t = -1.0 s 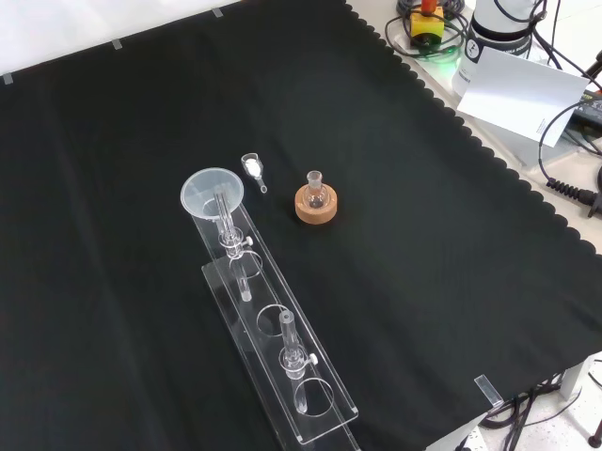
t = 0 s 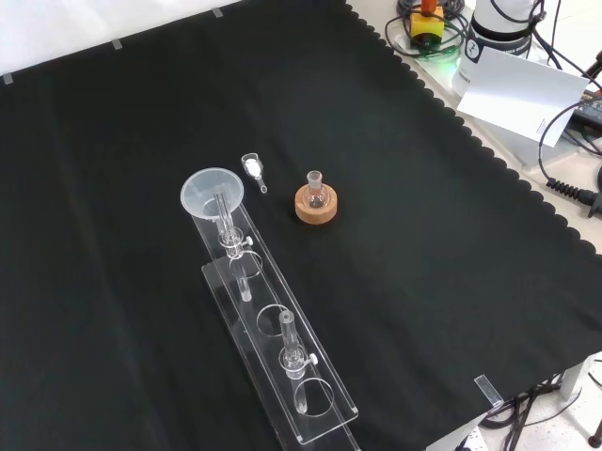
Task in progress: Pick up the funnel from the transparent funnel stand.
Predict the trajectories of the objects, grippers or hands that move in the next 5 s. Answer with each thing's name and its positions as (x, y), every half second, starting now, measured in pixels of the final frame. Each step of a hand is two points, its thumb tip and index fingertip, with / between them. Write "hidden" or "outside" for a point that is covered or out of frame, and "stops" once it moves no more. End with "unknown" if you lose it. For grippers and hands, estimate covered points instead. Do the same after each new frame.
five-fingered robot hand: outside outside (263, 15)/(188, 0) (249, 54)/(170, 46) (238, 99)/(155, 99) (254, 130)/(166, 139) (258, 155)/(169, 167) (254, 172)/(166, 185) (256, 188)/(163, 202) (259, 196)/(169, 214) (262, 198)/(175, 218)

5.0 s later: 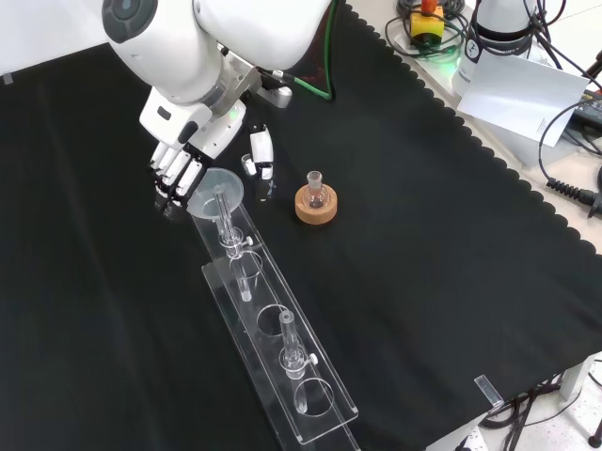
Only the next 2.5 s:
translucent plastic funnel: (213, 196) (213, 196) (214, 197) (218, 193) (217, 176) (218, 147)
five-fingered robot hand: (262, 198)/(175, 218) (262, 198)/(175, 220) (261, 202)/(176, 225) (261, 197)/(178, 218) (260, 181)/(174, 198) (260, 153)/(172, 164)

